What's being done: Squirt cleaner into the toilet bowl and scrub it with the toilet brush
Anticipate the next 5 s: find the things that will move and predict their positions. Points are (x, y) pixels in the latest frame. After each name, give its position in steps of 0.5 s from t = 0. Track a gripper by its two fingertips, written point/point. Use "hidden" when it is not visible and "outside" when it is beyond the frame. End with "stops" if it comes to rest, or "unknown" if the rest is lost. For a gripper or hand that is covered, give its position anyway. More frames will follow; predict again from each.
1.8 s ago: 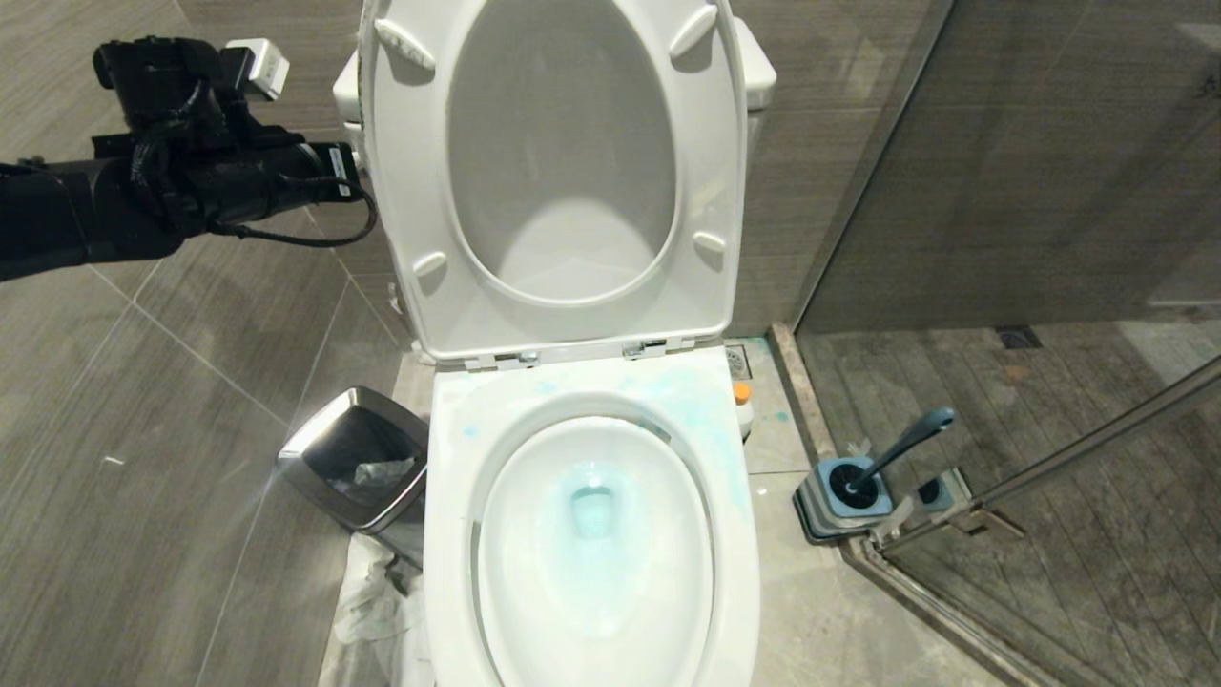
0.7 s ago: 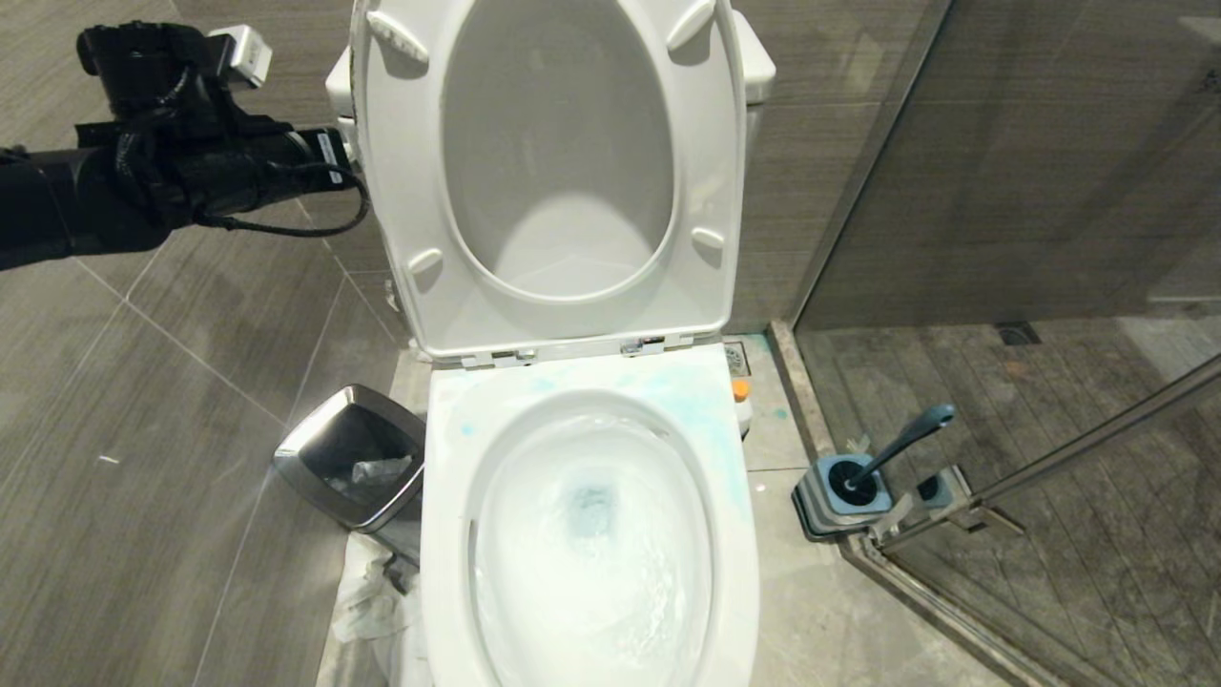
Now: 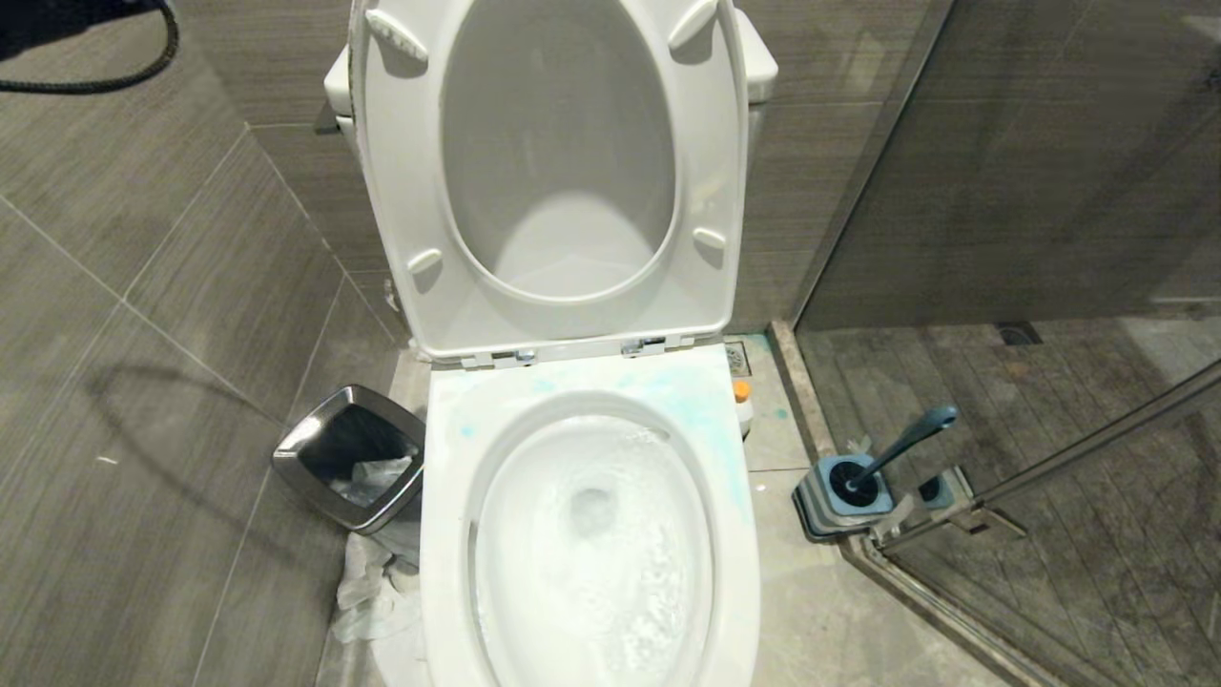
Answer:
white toilet lid: (555, 147) (555, 147) (555, 147) (555, 147) (555, 147) (555, 147) (555, 147) (554, 152) (552, 156) (554, 177) (561, 252)
white toilet seat ring: (559, 153) (559, 153) (559, 153) (559, 153) (559, 153) (559, 153) (559, 153) (557, 158) (555, 163) (556, 188) (564, 292)
robot's left gripper: outside outside outside outside outside outside (357, 31)/(359, 30) (394, 47)/(395, 47) (402, 113)/(403, 112) (371, 170)/(372, 169) (339, 307)/(339, 307)

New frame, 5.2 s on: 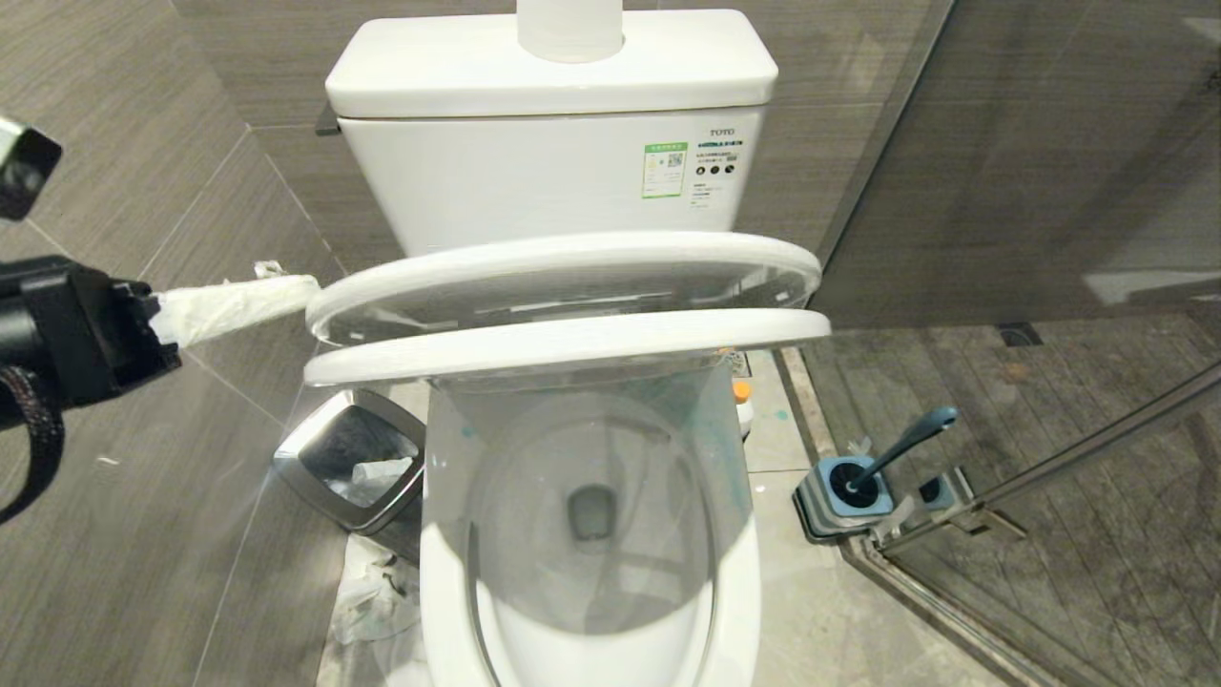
white toilet lid: (565, 290) (567, 312) (568, 328) (570, 349) (576, 361) (582, 375) (582, 387) (584, 399) (585, 417) (588, 454) (591, 491)
white toilet seat ring: (568, 347) (572, 399) (576, 431) (578, 460) (583, 463) (588, 460) (589, 472) (590, 483) (592, 494) (592, 508) (593, 521)
metal flush lever: (328, 120) (328, 120) (328, 120) (328, 120) (354, 154) (381, 189) stops
robot's left gripper: (316, 289)/(317, 289) (202, 56)/(202, 53) (22, 251)/(26, 250) outside outside outside (64, 289)/(67, 289) (273, 297)/(276, 297) (406, 359)/(408, 359) (420, 419)/(421, 419) (434, 447)/(435, 447)

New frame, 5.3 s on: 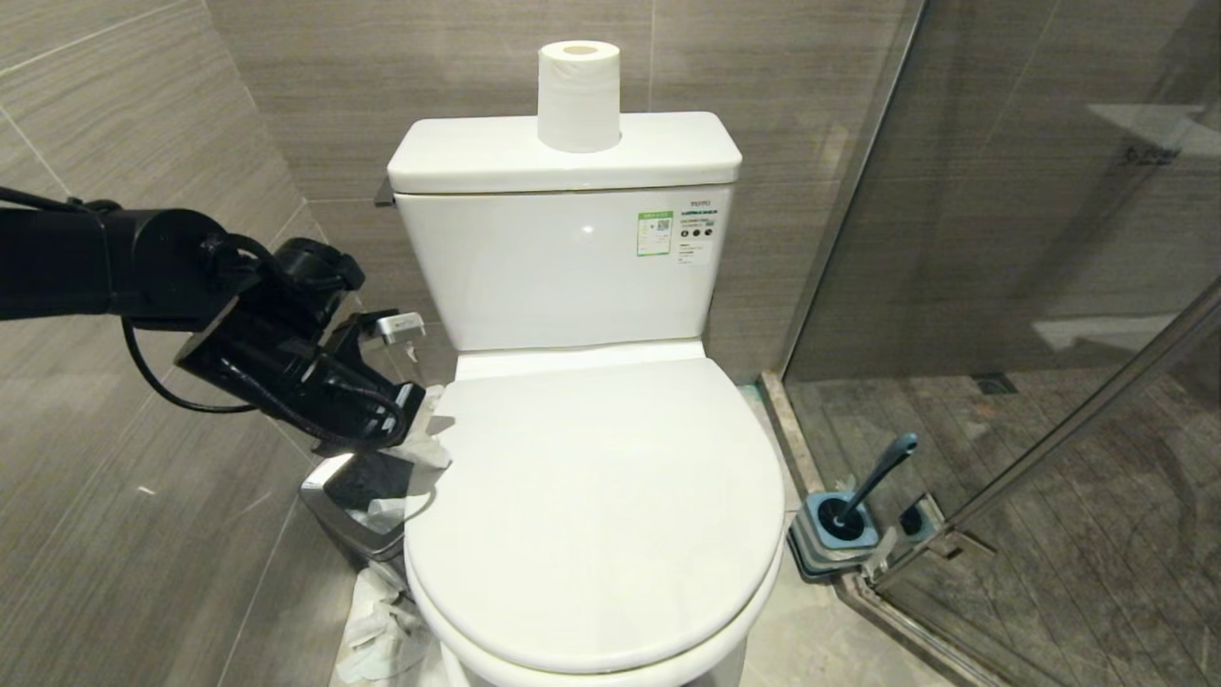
white toilet lid: (593, 511) (595, 534) (597, 545) stops
robot's left gripper: (440, 462)/(441, 461) (439, 488)/(441, 487) (439, 513)/(441, 512) (443, 529)/(445, 528) (426, 440)/(428, 440) (285, 298)/(288, 298) outside outside stops

